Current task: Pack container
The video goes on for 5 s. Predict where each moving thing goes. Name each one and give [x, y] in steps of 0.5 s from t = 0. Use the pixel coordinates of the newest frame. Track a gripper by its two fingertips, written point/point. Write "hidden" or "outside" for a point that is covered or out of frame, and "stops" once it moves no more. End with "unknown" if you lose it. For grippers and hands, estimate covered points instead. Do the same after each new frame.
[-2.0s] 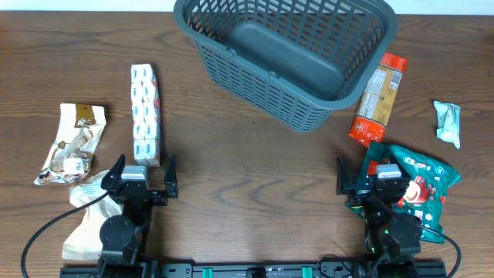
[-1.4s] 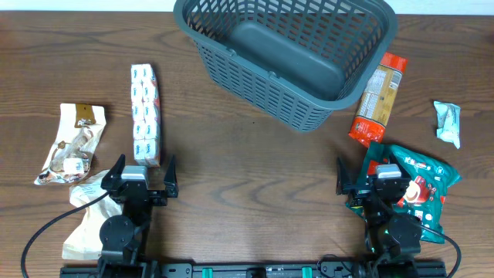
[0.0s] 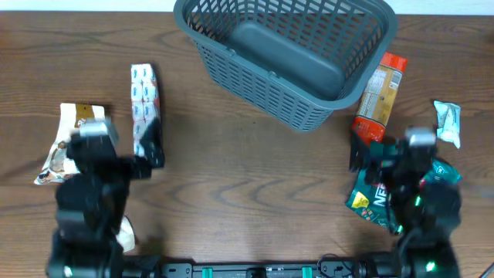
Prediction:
grey plastic basket: [286, 57] [286, 57] [286, 57] [286, 57] [286, 57] [286, 57] [286, 57] [286, 57] [284, 57] [279, 55] [275, 53]
robot's left gripper: [102, 126]/[150, 120] [105, 57]/[157, 56] [121, 44]/[162, 47] [135, 45]/[156, 48] [162, 12]/[163, 13] [200, 20]/[201, 20] [205, 26]/[206, 26] [205, 28]/[205, 28] [204, 32]/[204, 32] [203, 35]/[204, 36] [201, 45]/[201, 45]
robot's right gripper: [356, 131]/[402, 129] [351, 54]/[396, 46] [369, 26]/[369, 26] [338, 38]/[338, 38] [332, 66]/[332, 66] [321, 108]/[321, 108] [312, 125]/[312, 125] [308, 129]/[308, 129] [310, 124]/[310, 124] [318, 116]/[318, 116] [326, 101]/[326, 101]

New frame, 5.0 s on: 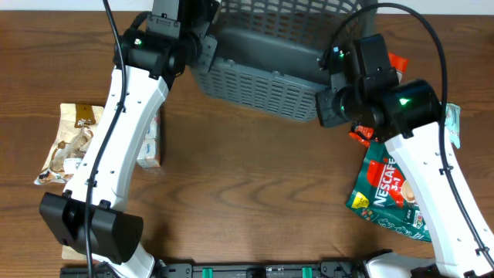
grey plastic basket: [275, 53] [270, 52] [265, 51] [261, 51] [258, 51] stops
robot's left gripper: [201, 45]/[201, 45] [196, 51]/[196, 51] [193, 52]/[194, 52] [193, 55]/[193, 56] [192, 60]/[193, 61] [192, 65]/[193, 66] [181, 46]/[206, 55] [151, 60]/[198, 74] [128, 107]/[177, 115] [133, 113]/[179, 121] [133, 110]/[180, 118]
robot's right gripper: [326, 101]/[326, 101] [334, 91]/[334, 91] [339, 89]/[339, 89] [342, 89]/[342, 89] [342, 89]/[342, 89] [341, 88]/[341, 88] [335, 91]/[350, 90] [356, 98]/[389, 98] [429, 67]/[475, 89] [383, 73]/[416, 89] [365, 93]/[394, 109]

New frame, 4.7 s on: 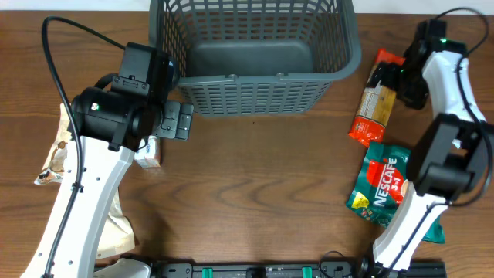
orange spaghetti packet: [377, 99] [378, 97] [379, 95] [392, 67] [385, 17] [309, 16] [276, 29] [262, 54] [261, 67] stops
robot's left gripper: [133, 110]/[180, 118] [133, 110]/[180, 118] [133, 109]/[180, 117] [133, 109]/[180, 117] [124, 108]/[171, 110] [51, 124]/[101, 104] [44, 129]/[92, 105] [46, 128]/[94, 105] [36, 127]/[85, 104] [41, 113]/[90, 98] [52, 109]/[99, 95]
robot's right gripper: [370, 88]/[400, 104] [367, 91]/[392, 105] [381, 95]/[381, 96] [415, 42]/[416, 42] outside outside [271, 24]/[271, 23] [262, 55]/[268, 37] [263, 24]/[281, 3] [459, 25]/outside [449, 85]/[485, 107]

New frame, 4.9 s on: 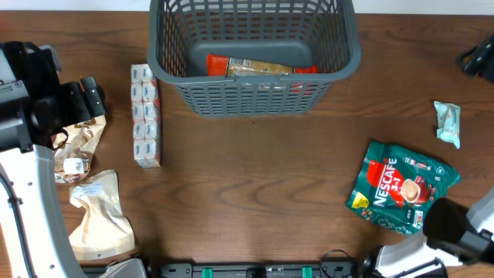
green Nescafe bag: [401, 191] [401, 191] [401, 191] [401, 191] [401, 191] [400, 188] [395, 178] [396, 169] [424, 114] [408, 43] [338, 7]
robot's right gripper: [463, 64]/outside [417, 151]/[455, 174] [415, 183]/[462, 212] [413, 178]/[446, 207] [420, 178]/[449, 207] [417, 178]/[444, 206] [410, 176]/[415, 182] [409, 175]/[411, 178] [458, 99]/[462, 101] outside outside

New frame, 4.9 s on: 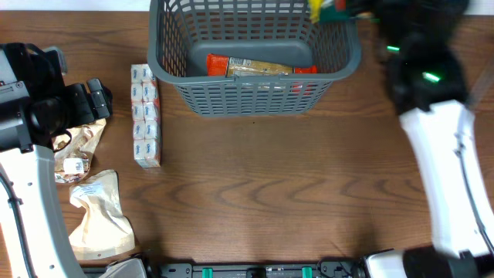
green Nescafe bag: [351, 2] [252, 43] [257, 51] [251, 57] stops
small light teal packet: hidden [447, 124] [447, 124] [447, 124] [447, 124] [447, 124] [447, 124] [444, 122] [430, 110] [414, 89] hidden
robot's right gripper: outside [254, 33]/[256, 29] [250, 63]/[265, 42] [279, 14]/outside [467, 44]/outside [467, 96]/outside [439, 120]/[470, 134] [440, 114]/[457, 120] [432, 108]/[432, 108] [422, 44]/[422, 44] outside

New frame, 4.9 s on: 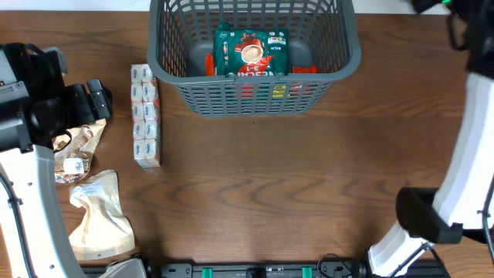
small light teal packet: hidden [252, 23] [249, 62] stops
long white tissue multipack: [145, 115] [145, 115] [145, 115] [145, 115] [145, 115] [145, 115] [145, 115] [143, 112] [131, 97] [96, 50] hidden
robot's left gripper: [58, 111]/[104, 98] [58, 111]/[105, 98] [58, 112]/[105, 98] [68, 110]/[115, 100] [112, 105]/[154, 104] [119, 108]/[157, 107] [127, 118]/[162, 118] [140, 125]/[153, 125] [129, 105]/[137, 104] [97, 16]/[110, 17] outside
robot's right gripper: outside [262, 14]/[262, 14] [250, 54]/[258, 31] outside [402, 40]/[447, 40] [375, 76]/[411, 79] [371, 83]/[406, 86] stops

